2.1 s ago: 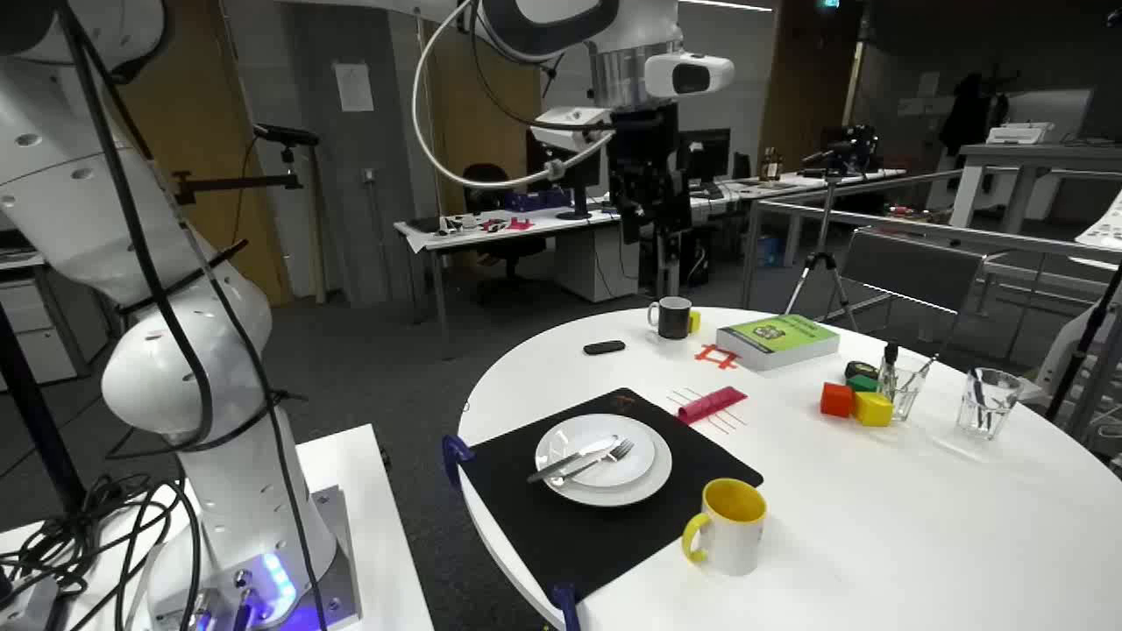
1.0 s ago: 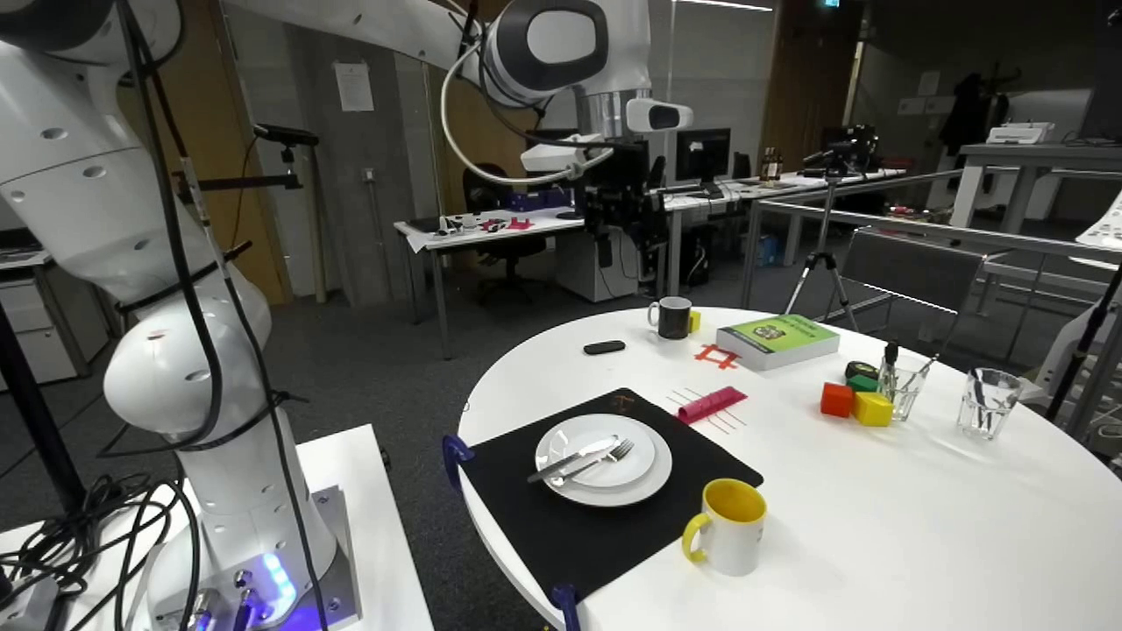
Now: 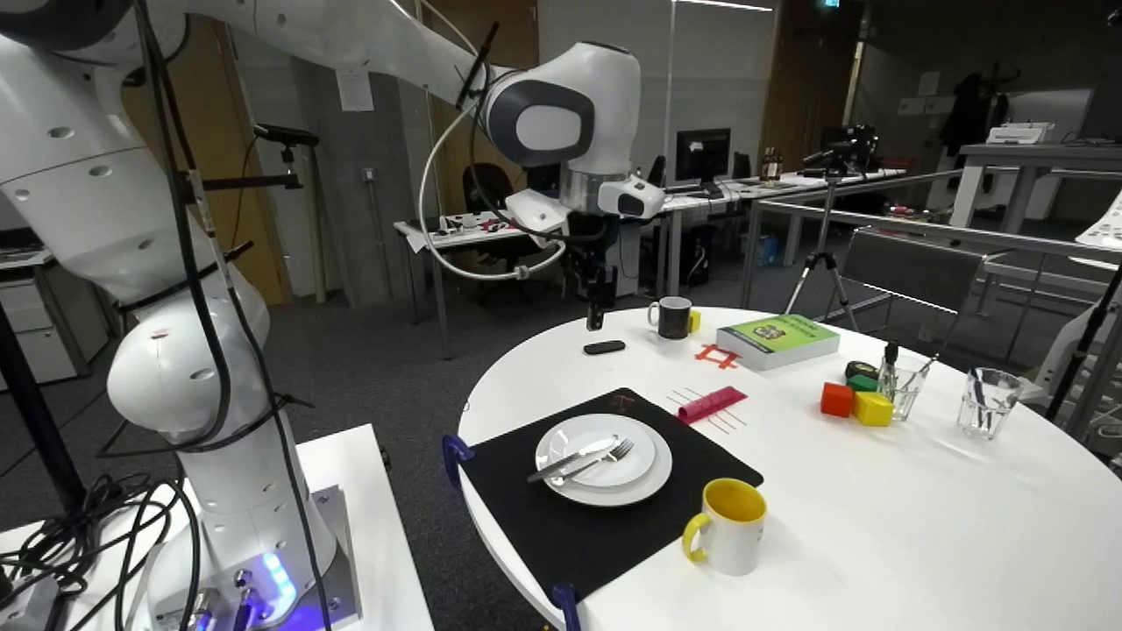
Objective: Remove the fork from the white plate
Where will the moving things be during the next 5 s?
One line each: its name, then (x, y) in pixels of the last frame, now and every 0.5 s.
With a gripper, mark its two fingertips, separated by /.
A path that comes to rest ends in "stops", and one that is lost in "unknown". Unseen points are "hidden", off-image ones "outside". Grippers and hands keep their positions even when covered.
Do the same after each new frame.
gripper: (596, 330)/(573, 302) (583, 366)/(562, 336) (586, 370)/(564, 340) (608, 399)/(578, 375) (609, 416)/(575, 395) (602, 430)/(563, 409) (605, 431)/(570, 409) (604, 448)/(575, 426) (608, 459)/(577, 438) (610, 466)/(579, 446) (615, 474)/(584, 454)

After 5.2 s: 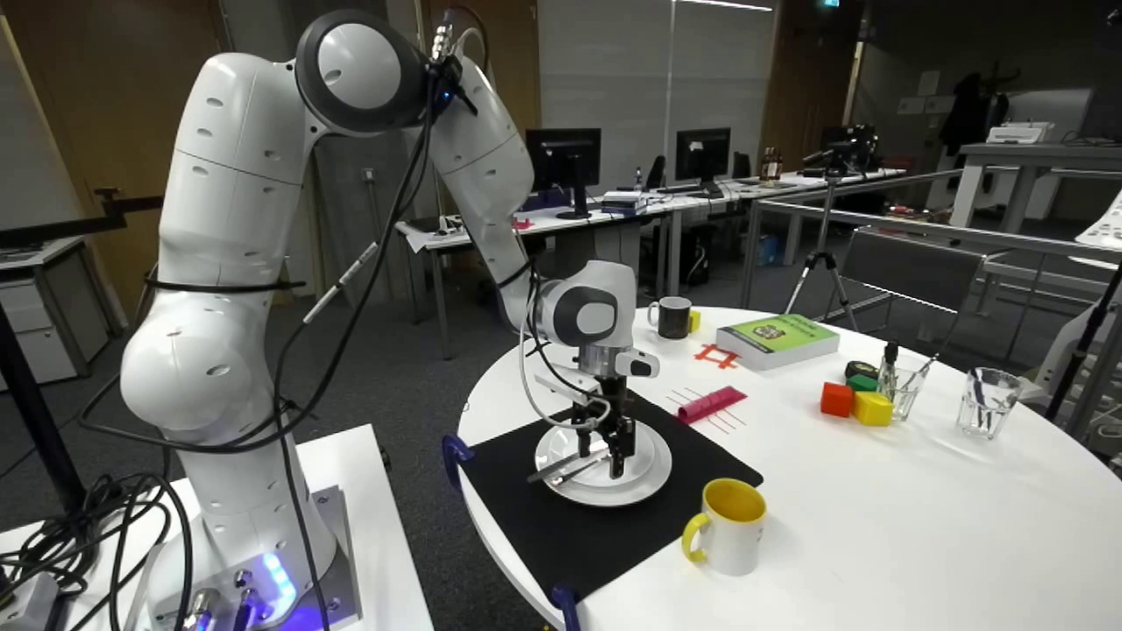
silver fork: (598, 461) (600, 464) (603, 467) (605, 469) (613, 457) (609, 424) (588, 386) (561, 355) (551, 342) stops
gripper: (616, 476)/(586, 457) (616, 479)/(589, 462) (606, 476)/(598, 471) (603, 474)/(601, 472) (610, 463)/(608, 462) (616, 430)/(614, 429) (590, 391)/(588, 390) (558, 356)/(557, 355) (550, 343)/(549, 342) stops

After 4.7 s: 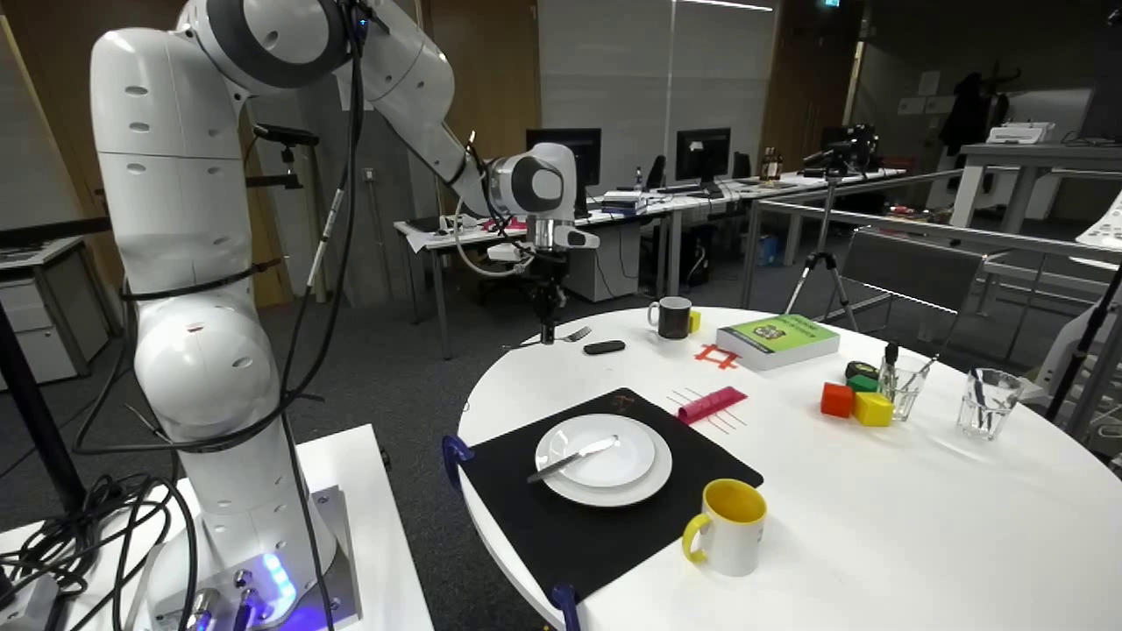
silver fork: (550, 340) (549, 344) (549, 346) (545, 350) (539, 357) (534, 362) (534, 357) (535, 360) (536, 362) (535, 371) (539, 375)
gripper: (550, 344)/(549, 343) (549, 349)/(548, 348) (551, 349)/(550, 349) (545, 353)/(544, 353) (539, 360)/(537, 360) (535, 366)/(533, 366) (536, 358)/(534, 358) (535, 362)/(533, 362) (537, 364)/(536, 364) (536, 374)/(534, 373) (540, 377)/(538, 377)

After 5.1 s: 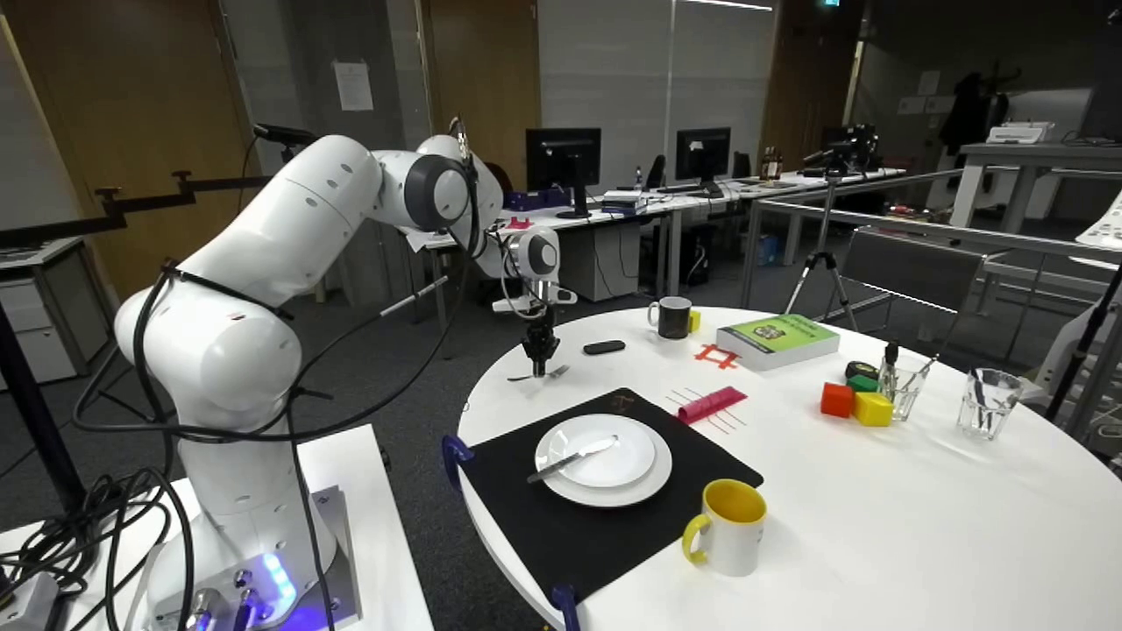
gripper: (541, 376)/(540, 376) (544, 377)/(542, 377) (547, 377)/(546, 377) (552, 377)/(549, 377) (557, 375)/(545, 374) (560, 367)/(544, 366) (561, 359)/(544, 357) (553, 365)/(532, 363) (551, 383)/(528, 379) (560, 409)/(537, 399) (583, 425)/(557, 411)

